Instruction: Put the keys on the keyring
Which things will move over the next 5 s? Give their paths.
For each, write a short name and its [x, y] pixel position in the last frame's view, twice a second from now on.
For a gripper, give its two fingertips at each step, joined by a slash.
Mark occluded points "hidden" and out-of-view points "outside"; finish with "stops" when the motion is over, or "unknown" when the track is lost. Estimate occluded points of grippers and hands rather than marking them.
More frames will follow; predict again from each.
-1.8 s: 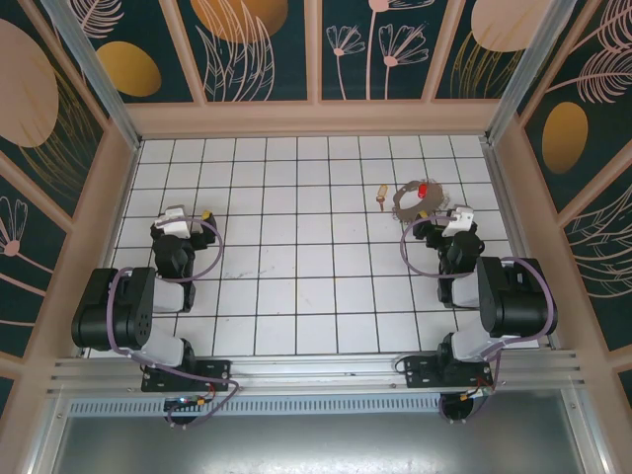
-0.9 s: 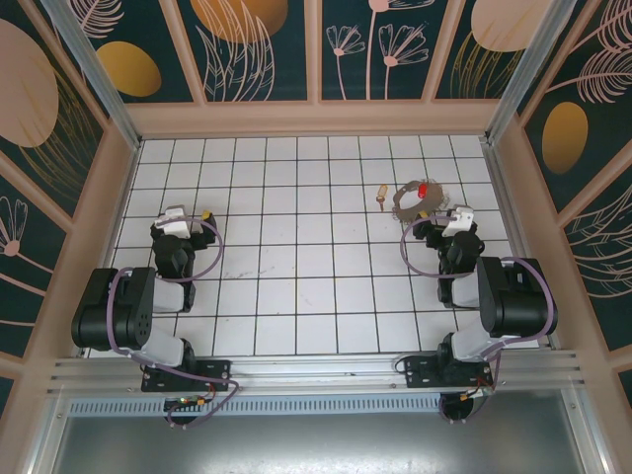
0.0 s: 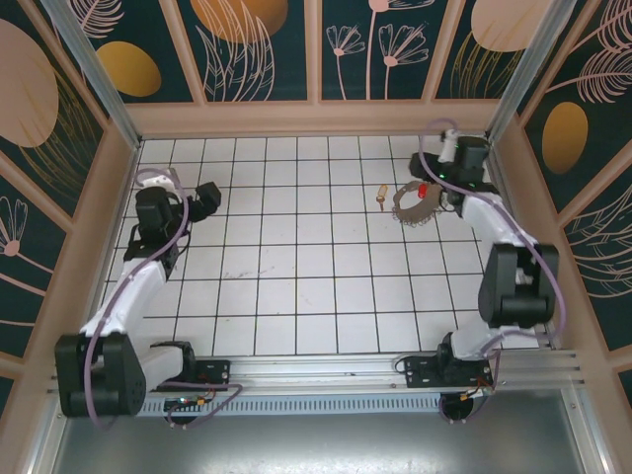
large metal keyring with red tag: [420, 201] [420, 201] [420, 202] [419, 202] [408, 214] [374, 241] [310, 266] [297, 272] [295, 269] [301, 264] [302, 260]
robot's left gripper: [181, 198]/[210, 186] [201, 215]/[226, 202] [212, 222]/[236, 208] [210, 223]/[234, 208] [202, 227]/[226, 210] [190, 223]/[217, 206] [199, 216]/[226, 204] [223, 210]/[246, 204] [222, 210]/[245, 203] [223, 216]/[245, 206] [227, 231]/[249, 220]
robot's right gripper: [416, 159]/[437, 162] [379, 181]/[394, 181] [386, 191]/[399, 191] [389, 204]/[403, 205] [383, 217]/[399, 218] [338, 250]/[353, 247] [274, 278]/[289, 270] [299, 260]/[326, 259] [303, 263]/[329, 259] [311, 255]/[332, 247] [325, 229]/[342, 224]

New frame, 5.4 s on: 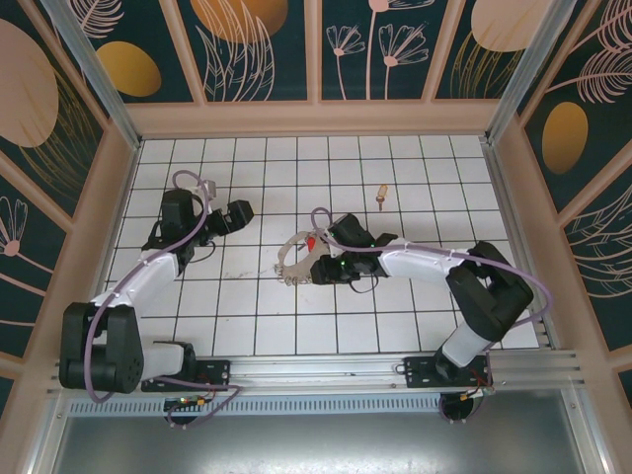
robot's left gripper: [227, 217]/[251, 209] [229, 218]/[252, 209] [230, 218]/[253, 210] [232, 219]/[254, 211] [232, 220]/[255, 212] [232, 220]/[255, 212] [232, 220]/[255, 212] [232, 220]/[255, 212] [232, 220]/[255, 212] [232, 218]/[254, 211] [245, 198]/[266, 209]
robot's right gripper: [315, 278]/[324, 278] [317, 276]/[324, 276] [319, 274]/[326, 274] [315, 269]/[323, 270] [311, 263]/[319, 264] [314, 267]/[321, 268] [318, 266]/[321, 266] [317, 266]/[322, 267] [316, 266]/[319, 267] [315, 264]/[315, 264] [310, 244]/[310, 244]

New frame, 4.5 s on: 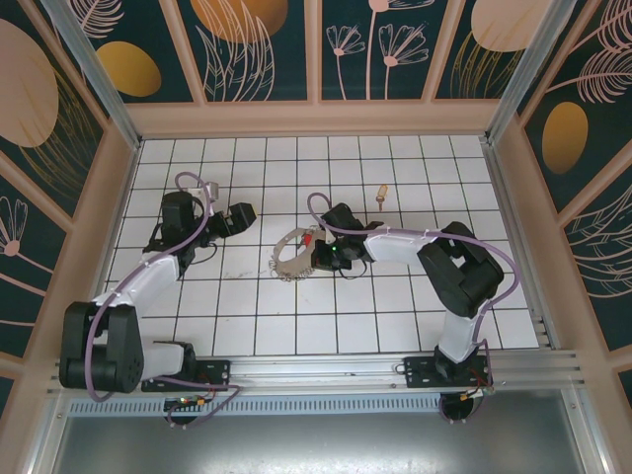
large metal keyring with red tag: [298, 253] [300, 247] [302, 243] [304, 251] [306, 259] [311, 260] [292, 287] [275, 310] stops
robot's left gripper: [232, 218]/[254, 211] [246, 198]/[266, 209] [257, 200]/[271, 219] [291, 230]/[292, 239] [301, 238]/[301, 248] [306, 238]/[307, 247] [307, 231]/[309, 241] [237, 200]/[249, 206] [202, 211]/[216, 207] [196, 221]/[208, 214] [197, 222]/[208, 216]
robot's right gripper: [315, 264]/[315, 264] [310, 243]/[310, 243] [311, 231]/[311, 230] [314, 236]/[314, 235] [312, 236]/[312, 236] [309, 237]/[309, 237] [311, 237]/[311, 237] [308, 276]/[308, 260] [269, 311]/[263, 299] [261, 323]/[256, 315] [259, 321]/[254, 312]

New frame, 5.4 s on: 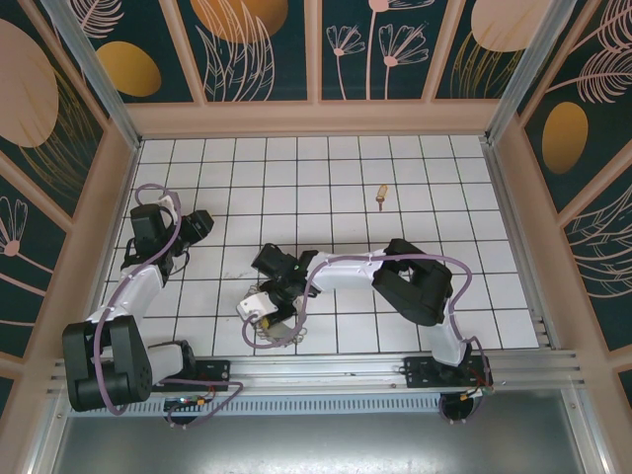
large metal keyring with red tag: [278, 315] [278, 315] [278, 316] [276, 316] [275, 315] [273, 310] [271, 288] [268, 265] [287, 251] [285, 248] [280, 248]
robot's left gripper: [197, 223]/[209, 216] [198, 225]/[209, 219] [201, 227]/[211, 220] [201, 228]/[212, 221] [201, 229]/[212, 222] [198, 226]/[209, 220] [203, 215]/[214, 212] [244, 218]/[252, 229] [273, 234]/[275, 244] [276, 233]/[278, 242] [277, 234]/[278, 238]
robot's right gripper: [265, 324]/[258, 314] [265, 325]/[259, 314] [265, 329]/[257, 318] [262, 327]/[256, 319] [257, 323]/[254, 318] [255, 322]/[254, 319] [264, 298]/[264, 298] [278, 257]/[278, 257] [283, 235]/[283, 235] stops

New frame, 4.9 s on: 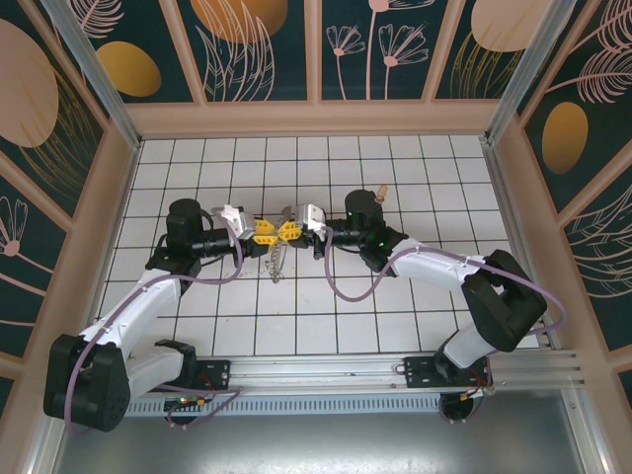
robot's left gripper: [276, 230]/[278, 239] [277, 241]/[277, 241] [277, 240]/[277, 241] [279, 245]/[279, 246] [278, 247]/[279, 248] [276, 238]/[278, 247] [278, 229]/[279, 236] [279, 230]/[280, 237] [279, 232]/[279, 233] [276, 238]/[276, 238] [276, 241]/[276, 241]
robot's right gripper: [279, 234]/[279, 234] [281, 240]/[282, 229] [286, 248]/[287, 236] [285, 249]/[285, 239] [283, 247]/[283, 246] [285, 239]/[285, 238] [283, 234]/[283, 233] [283, 233]/[283, 233] [284, 241]/[285, 232] [289, 248]/[288, 237] [281, 245]/[281, 236]

